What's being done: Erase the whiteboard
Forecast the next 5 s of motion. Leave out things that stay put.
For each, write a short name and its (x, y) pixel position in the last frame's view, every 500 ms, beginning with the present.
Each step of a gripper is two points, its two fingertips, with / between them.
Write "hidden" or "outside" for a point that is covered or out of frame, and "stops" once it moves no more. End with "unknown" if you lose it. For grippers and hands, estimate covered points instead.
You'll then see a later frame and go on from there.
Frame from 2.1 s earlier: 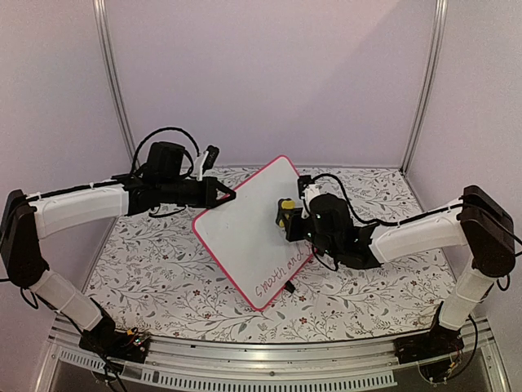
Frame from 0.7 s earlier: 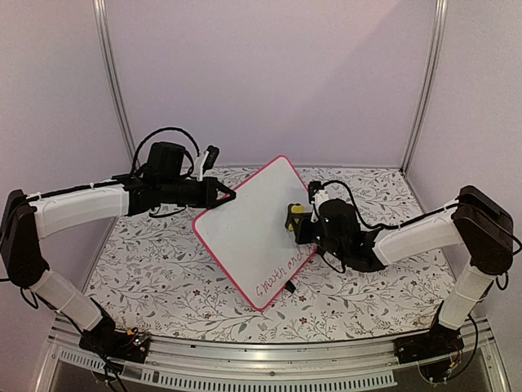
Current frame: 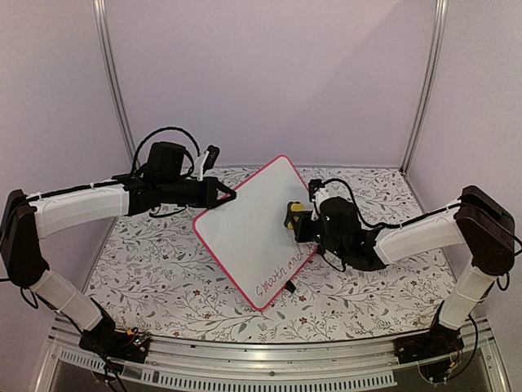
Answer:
yellow and black eraser: (294, 216) (298, 225) (296, 217) (298, 217) (299, 217) (295, 208) (308, 228) (300, 206) (307, 220) (308, 220) (304, 209)
robot's right gripper: (291, 214)/(298, 214) (293, 223)/(300, 223) (293, 221)/(300, 221) (291, 210)/(298, 210) (300, 226)/(307, 226) (292, 204)/(300, 204) (304, 226)/(311, 226) (297, 204)/(305, 204) (304, 220)/(311, 221) (304, 216)/(311, 217) (300, 206)/(307, 206)

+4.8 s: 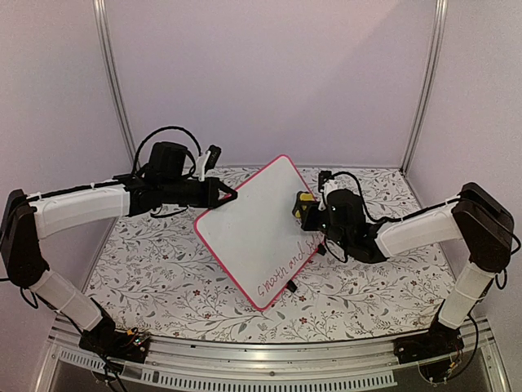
yellow and black eraser: (303, 206) (307, 216) (307, 211) (304, 209) (305, 218) (306, 215) (308, 204) (313, 212) (314, 213) (310, 205) (308, 201)
robot's right gripper: (299, 203)/(307, 203) (304, 215)/(311, 215) (303, 209)/(309, 209) (300, 207)/(307, 208) (300, 219)/(307, 220) (301, 217)/(308, 218) (306, 199)/(312, 200) (309, 211)/(316, 212) (311, 216)/(318, 217) (305, 196)/(312, 197) (304, 199)/(311, 200)

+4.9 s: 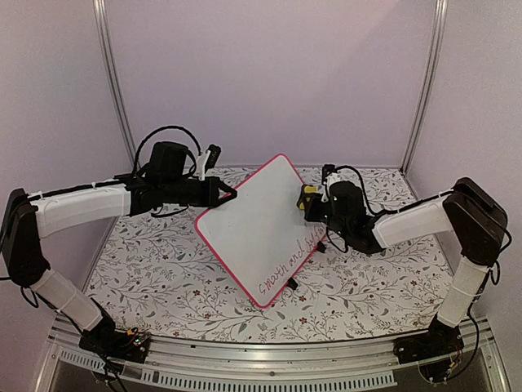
yellow and black eraser: (307, 198) (315, 215) (316, 221) (305, 202) (306, 206) (308, 203) (308, 197) (319, 219) (320, 222) (319, 218) (316, 212)
robot's right gripper: (303, 196)/(310, 197) (311, 215)/(318, 215) (311, 221)/(317, 220) (301, 200)/(307, 199) (299, 199)/(306, 199) (314, 222)/(321, 220) (303, 192)/(310, 191) (315, 220)/(322, 219) stops

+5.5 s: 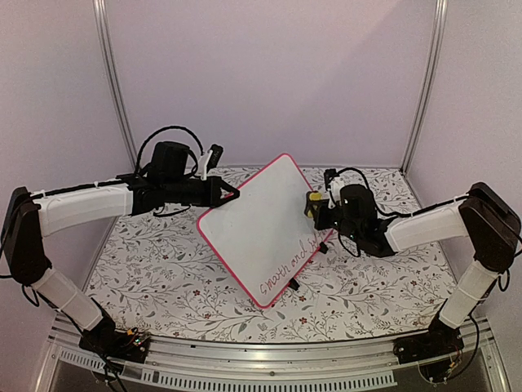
yellow and black eraser: (313, 205) (309, 199) (319, 215) (319, 212) (320, 208) (321, 208) (323, 210) (313, 197) (315, 205) (316, 200) (322, 205)
robot's right gripper: (310, 204)/(316, 203) (306, 198)/(313, 197) (315, 214)/(322, 213) (306, 187)/(313, 186) (316, 210)/(322, 209) (310, 183)/(317, 183) (318, 209)/(325, 209) (308, 195)/(314, 195) (311, 204)/(317, 203) (313, 201)/(319, 201) (312, 191)/(318, 191)

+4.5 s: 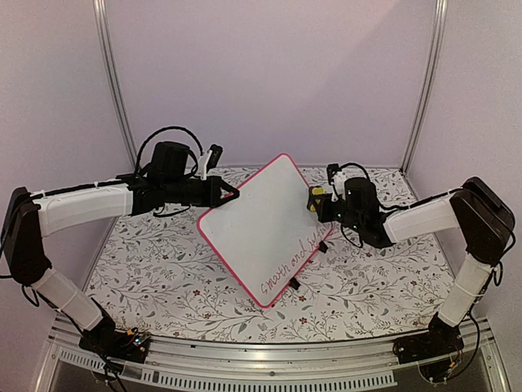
yellow and black eraser: (316, 199) (322, 205) (325, 205) (318, 191) (319, 199) (324, 212) (326, 214) (325, 215) (307, 208) (298, 211) (320, 208)
robot's right gripper: (312, 198)/(318, 198) (313, 193)/(319, 192) (322, 208)/(328, 208) (310, 182)/(316, 181) (317, 204)/(323, 204) (317, 201)/(323, 201) (318, 196)/(324, 196) (320, 214)/(326, 214) (300, 210)/(305, 209) (293, 212)/(300, 211) (316, 209)/(323, 208)

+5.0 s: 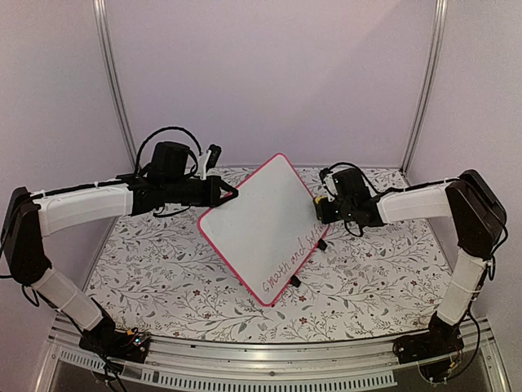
yellow and black eraser: (321, 208) (317, 211) (305, 220) (290, 231) (273, 248) (257, 272) (258, 276) (251, 262) (251, 261) (259, 290) (255, 285)
robot's right gripper: (316, 209)/(323, 208) (312, 213)/(318, 210) (299, 223)/(306, 219) (286, 232)/(293, 228) (268, 251)/(275, 245) (253, 274)/(259, 267) (256, 275)/(262, 268) (247, 255)/(254, 248) (245, 263)/(252, 257) (257, 293)/(263, 286) (256, 289)/(263, 282)

